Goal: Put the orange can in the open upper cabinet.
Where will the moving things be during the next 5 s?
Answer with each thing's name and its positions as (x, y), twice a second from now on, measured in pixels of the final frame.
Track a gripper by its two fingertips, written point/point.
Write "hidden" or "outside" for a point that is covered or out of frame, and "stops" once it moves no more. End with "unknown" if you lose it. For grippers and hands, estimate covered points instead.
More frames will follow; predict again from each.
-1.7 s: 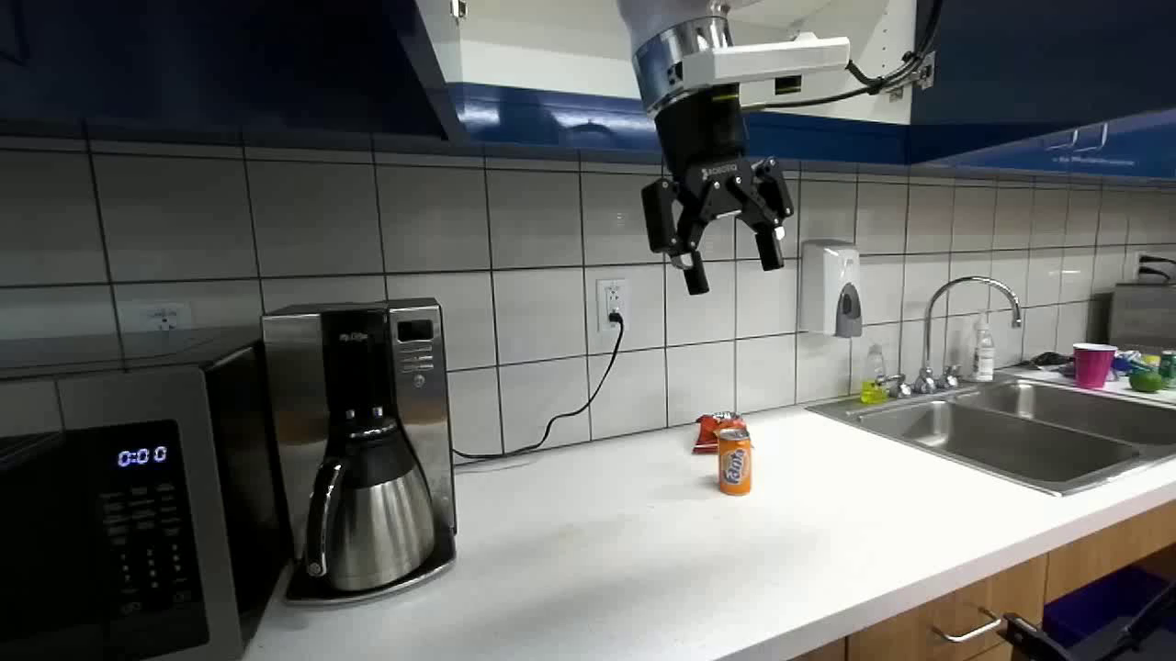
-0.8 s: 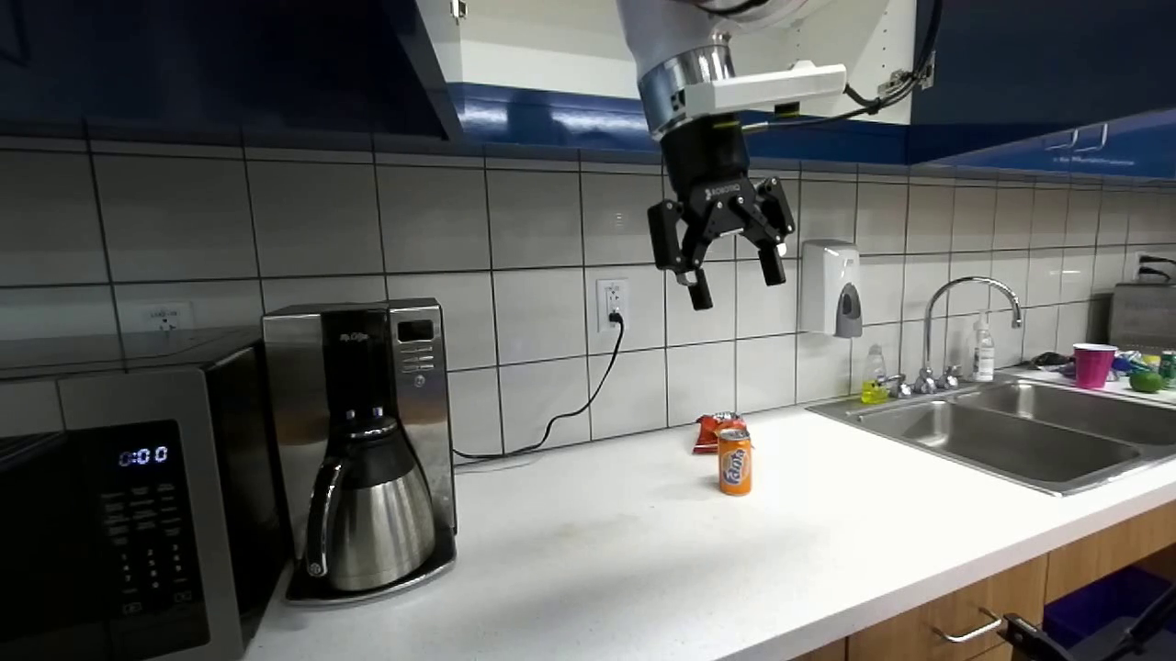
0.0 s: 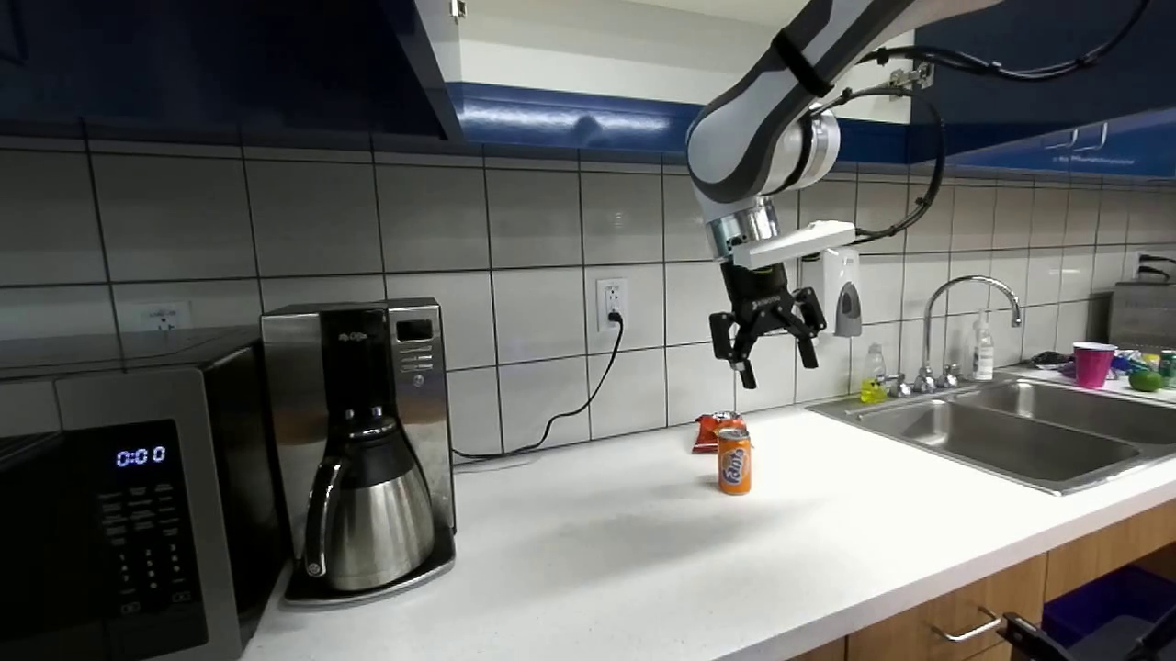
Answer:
gripper: (808, 368)/(754, 388) (825, 382)/(773, 400) (821, 430)/(772, 448) (809, 472)/(763, 491) (797, 478)/(754, 496) (770, 471)/(728, 489) (758, 462)/(716, 479) (760, 460)/(718, 476) stops

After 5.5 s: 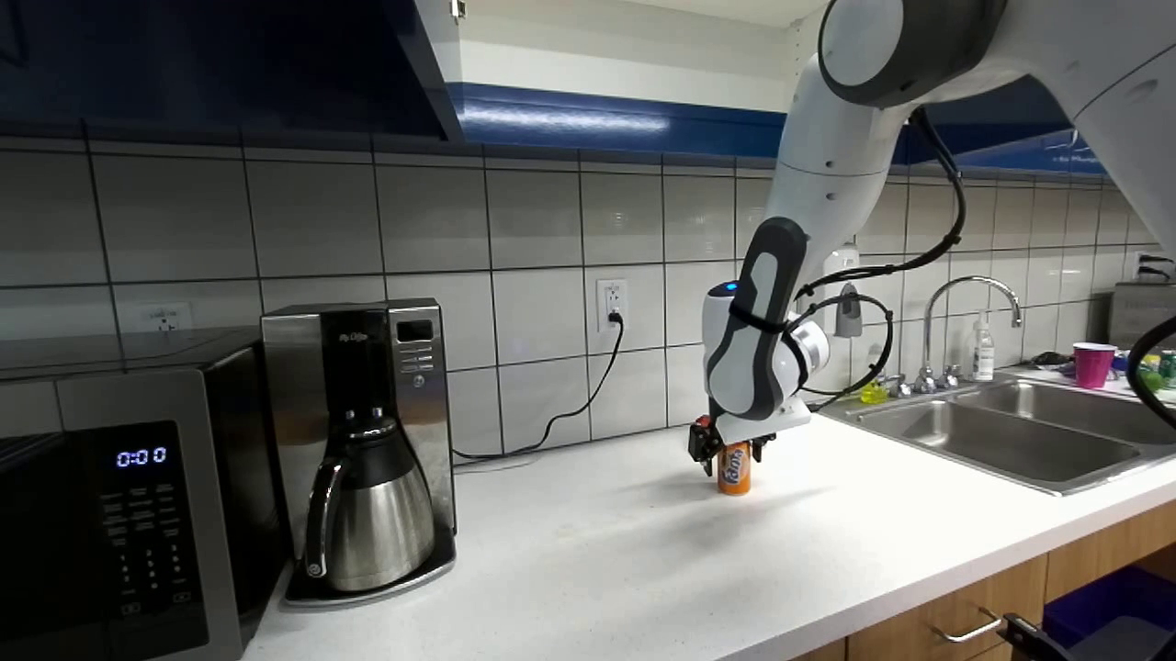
orange Fanta can: (735, 463) (735, 463) (735, 463) (735, 463) (734, 462) (734, 461) (731, 459) (731, 458) (724, 444) (716, 400) (709, 374)
gripper: (754, 458)/(711, 473) (757, 462)/(713, 476) (761, 460)/(715, 472) (758, 460)/(712, 471) (758, 461)/(712, 471) (759, 459)/(712, 468) (749, 461)/(718, 467) (748, 461)/(718, 467) (741, 443)/(710, 453) (733, 398)/(702, 410) (727, 372)/(695, 381)

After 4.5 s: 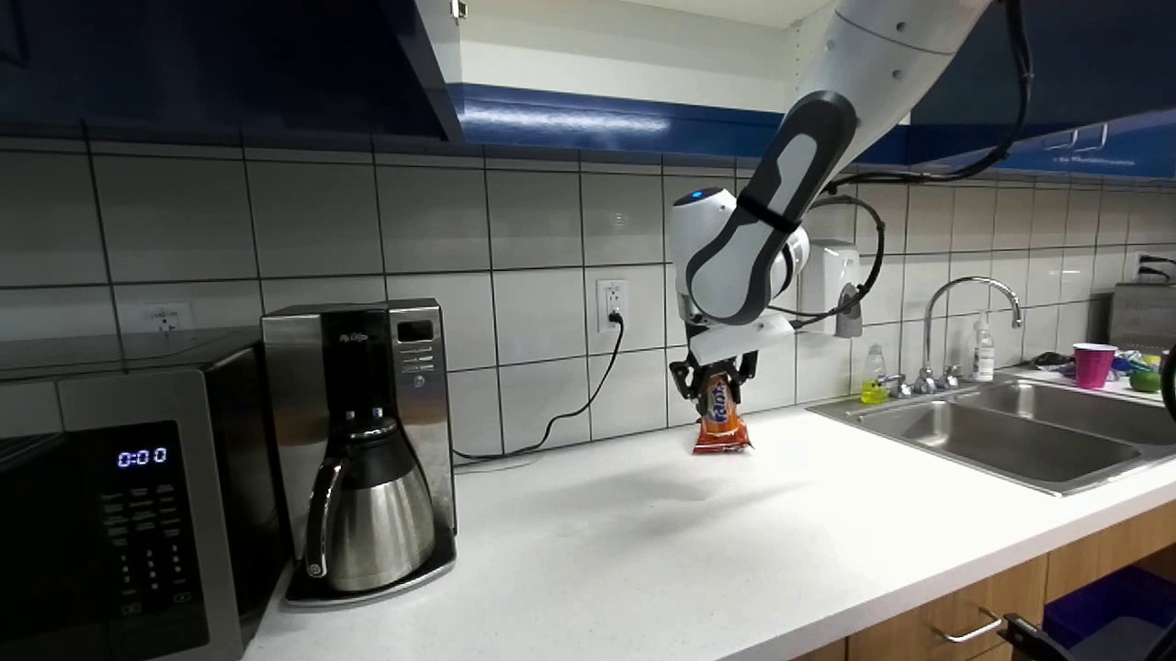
orange Fanta can: (717, 402) (709, 376) (699, 349) (691, 317) (685, 284) (677, 250) (693, 178) (690, 122) (662, 85) (640, 65) (625, 54)
gripper: (733, 401)/(703, 412) (728, 372)/(695, 382) (719, 354)/(684, 362) (712, 321)/(675, 327) (706, 290)/(668, 295) (697, 255)/(658, 261) (720, 188)/(678, 194) (716, 130)/(673, 134) (683, 94)/(641, 96) (662, 72)/(620, 72) (648, 64)/(607, 64)

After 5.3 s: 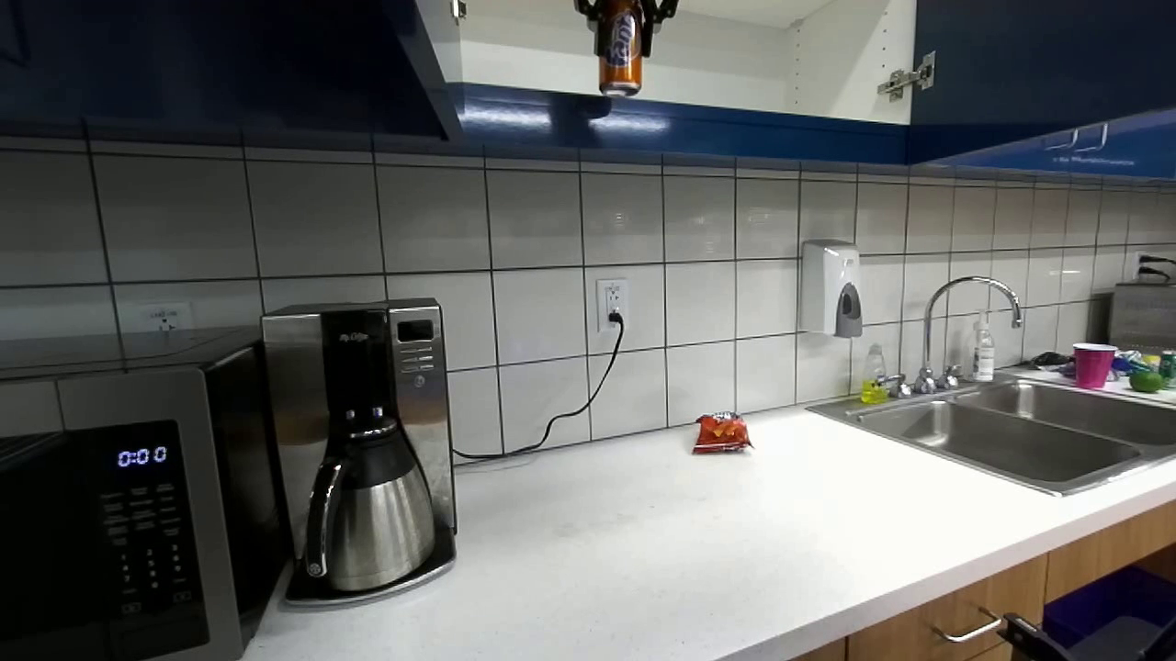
gripper: (641, 54)/(600, 54) (637, 39)/(596, 37) (639, 35)/(599, 34) (642, 45)/(602, 46) (643, 60)/(604, 61) (644, 67)/(606, 68) (645, 69)/(607, 70) (646, 71)/(607, 72) (656, 72)/(599, 73) (658, 64)/(601, 65) (668, 49)/(610, 50)

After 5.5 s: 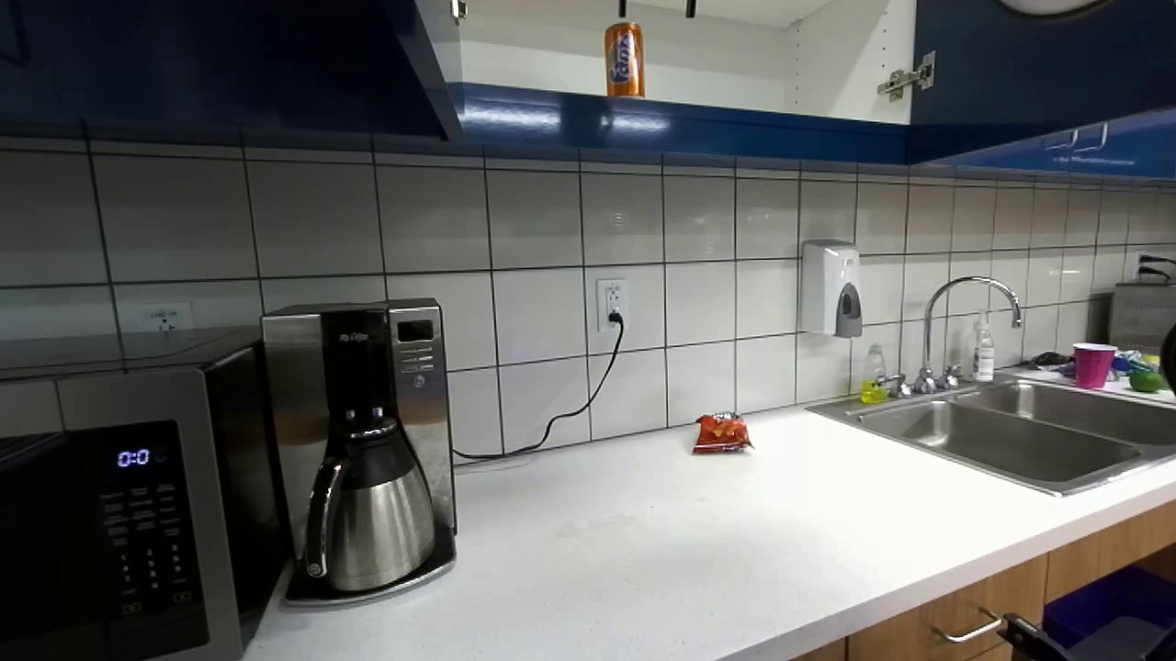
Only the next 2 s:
gripper: (687, 16)/(625, 16) outside outside (786, 17)/(710, 20) (800, 113)/(726, 122)

